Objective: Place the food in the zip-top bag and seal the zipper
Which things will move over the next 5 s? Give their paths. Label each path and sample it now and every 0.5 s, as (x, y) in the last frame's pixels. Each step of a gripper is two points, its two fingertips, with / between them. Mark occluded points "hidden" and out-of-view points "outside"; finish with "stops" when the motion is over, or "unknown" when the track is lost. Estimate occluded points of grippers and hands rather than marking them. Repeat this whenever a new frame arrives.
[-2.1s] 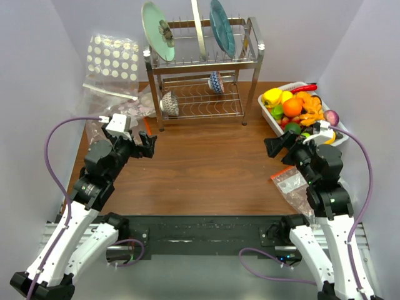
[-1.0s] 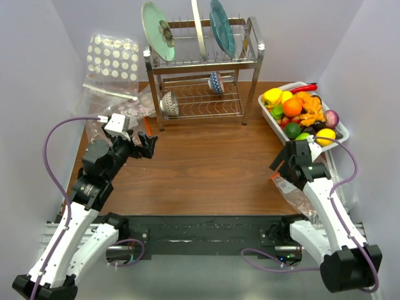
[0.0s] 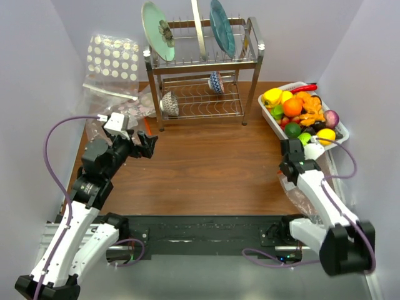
clear zip-top bag with orange zipper: (312, 189) (311, 166) (281, 105) (212, 138) (220, 150) (224, 156) (223, 156) (222, 157) (217, 146) (218, 139) (218, 141)
robot's left gripper: (134, 130)/(156, 136) (134, 129)/(156, 134) (138, 128)/(158, 132) (160, 132)/(174, 134) (172, 147)/(183, 145) (175, 155)/(184, 151) (183, 156)/(191, 152) (193, 153)/(197, 150) (199, 140)/(199, 140) (205, 136)/(205, 136) (205, 139)/(205, 139)
robot's right gripper: (290, 169)/(290, 169) (310, 140)/(310, 140) (260, 99)/(260, 99) (208, 144)/(208, 144) (209, 165)/(209, 165) (208, 163)/(208, 163) (207, 163)/(207, 163) (206, 165)/(206, 165) (205, 166)/(212, 162) (208, 144)/(216, 140) (208, 144)/(215, 141)

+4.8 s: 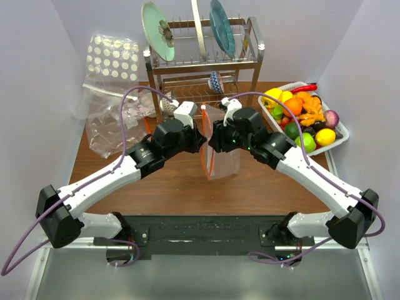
clear zip-top bag with orange zipper: (220, 143) (214, 139) (198, 155) (182, 171) (180, 169) (185, 163) (183, 163) (176, 162) (175, 159) (177, 157) (177, 157)
robot's left gripper: (205, 138)/(205, 138) (201, 135)/(201, 135) (180, 129)/(180, 129) (186, 157)/(186, 157) (188, 155)/(188, 155) (183, 153)/(183, 153) (183, 151)/(183, 151) (180, 151)/(180, 151) (181, 147)/(181, 147) stops
robot's right gripper: (209, 143)/(217, 140) (212, 141)/(212, 141) (181, 144)/(181, 144) (196, 165)/(197, 165) (204, 164)/(209, 164) (216, 159)/(222, 159) (210, 155)/(225, 153) (221, 145)/(243, 143) (257, 129)/(281, 132) (278, 126)/(301, 131) (281, 125)/(301, 129)

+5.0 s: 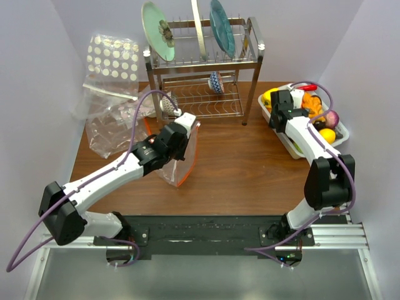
clear zip-top bag with orange zipper: (177, 157) (177, 158) (178, 159) (180, 158) (186, 154) (187, 155) (188, 155) (193, 153) (190, 152) stops
dark green avocado: hidden hidden (281, 116) (240, 133) (214, 146) (210, 152) (209, 152) (197, 164) (190, 164) (182, 164) (182, 163)
robot's left gripper: (182, 147)/(182, 147) (183, 149)/(183, 149) (184, 150)/(184, 150) (187, 151)/(187, 151) (194, 142)/(194, 142) (197, 144)/(197, 144) (201, 146)/(201, 146) (203, 141)/(203, 141) (195, 137)/(195, 137) (194, 144)/(194, 144) (194, 141)/(194, 141)
robot's right gripper: (281, 126)/(301, 130) (286, 127)/(301, 131) (281, 114)/(297, 119) (234, 131)/(245, 132) (211, 147)/(219, 146) (206, 151)/(216, 152) (202, 150)/(212, 152) (202, 147)/(215, 150) (221, 130)/(241, 131) (266, 110)/(289, 114) (275, 108)/(297, 110)

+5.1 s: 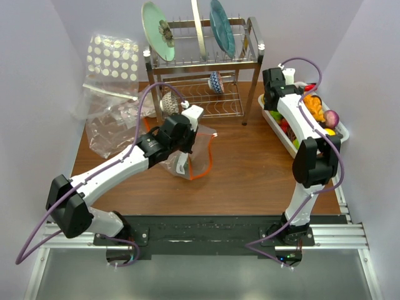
clear zip-top bag with orange zipper: (189, 153) (188, 151) (188, 151) (188, 151) (188, 151) (189, 151) (193, 146) stops
large orange: hidden hidden hidden (253, 127) (218, 154) (205, 160) (203, 155) (198, 155) (188, 158) stops
robot's left gripper: (193, 141)/(193, 141) (193, 140)/(193, 140) (193, 139)/(193, 139) (193, 139)/(193, 139) (193, 139)/(193, 139) (193, 140)/(193, 140) (195, 139)/(195, 139) (201, 133)/(201, 133) (187, 131)/(187, 131) (178, 128)/(178, 128) (186, 129)/(186, 129)
robot's right gripper: (278, 108)/(300, 110) (284, 107)/(301, 109) (285, 107)/(303, 111) (247, 126)/(263, 128) (211, 157)/(223, 156) (195, 163)/(206, 161) (195, 161)/(207, 160) (193, 150)/(209, 149) (207, 141)/(226, 138) (266, 114)/(290, 122) (302, 115)/(321, 129)

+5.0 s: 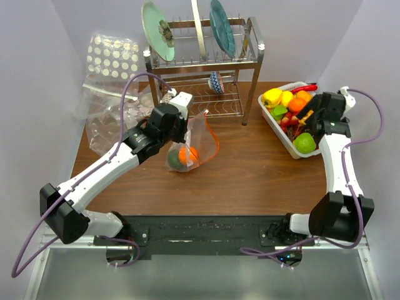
dark green avocado: (176, 159) (177, 159) (176, 159) (176, 159) (176, 159) (176, 159) (176, 159) (174, 158) (171, 157) (177, 159) (189, 163)
large orange: (189, 156) (191, 160) (190, 159) (190, 159) (190, 159) (190, 159) (190, 159) (187, 158) (183, 157) (189, 157) (201, 157)
orange-yellow ginger root: (312, 115) (312, 115) (312, 115) (314, 111) (320, 103) (269, 109) (234, 132) (216, 145) (200, 149) (193, 146) (191, 150)
robot's left gripper: (186, 129)/(186, 129) (187, 136)/(187, 136) (187, 136)/(187, 136) (187, 136)/(187, 136) (187, 136)/(187, 136) (188, 136)/(188, 136) (188, 136)/(188, 136) (188, 136)/(188, 136) (190, 137)/(190, 137) (198, 134)/(198, 134) (199, 131)/(199, 131)
robot's right gripper: (303, 116)/(322, 130) (305, 113)/(318, 129) (307, 115)/(314, 125) (312, 118)/(314, 121) (320, 106)/(322, 109) (270, 115)/(273, 117) (240, 138)/(242, 138) (220, 160)/(223, 159) (206, 150)/(209, 149) (200, 142)/(203, 142) (188, 140)/(203, 142)

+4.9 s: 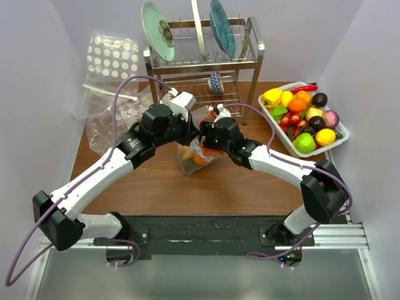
clear zip-top bag with orange zipper: (198, 142) (201, 144) (203, 145) stops
yellow bell pepper: (272, 97) (272, 97) (272, 97) (272, 97) (272, 97) (272, 98) (272, 98) (275, 96) (277, 101) (269, 117) (234, 133)
robot's left gripper: (200, 131)/(200, 131) (191, 127)/(191, 127) (189, 133)/(189, 133) (189, 134)/(189, 134) (188, 135)/(188, 135) (188, 135)/(188, 135) (188, 135)/(188, 135) (188, 135)/(188, 135) (188, 135)/(188, 135) (190, 136)/(190, 136) (191, 137)/(191, 137)
robot's right gripper: (188, 141)/(203, 142) (201, 133)/(215, 133) (238, 116)/(262, 120) (271, 100)/(293, 109) (269, 92)/(286, 104) (268, 89)/(283, 101) (267, 92)/(281, 103) (270, 89)/(283, 99) (273, 93)/(287, 103) (264, 112)/(278, 121) (225, 132)/(237, 135)

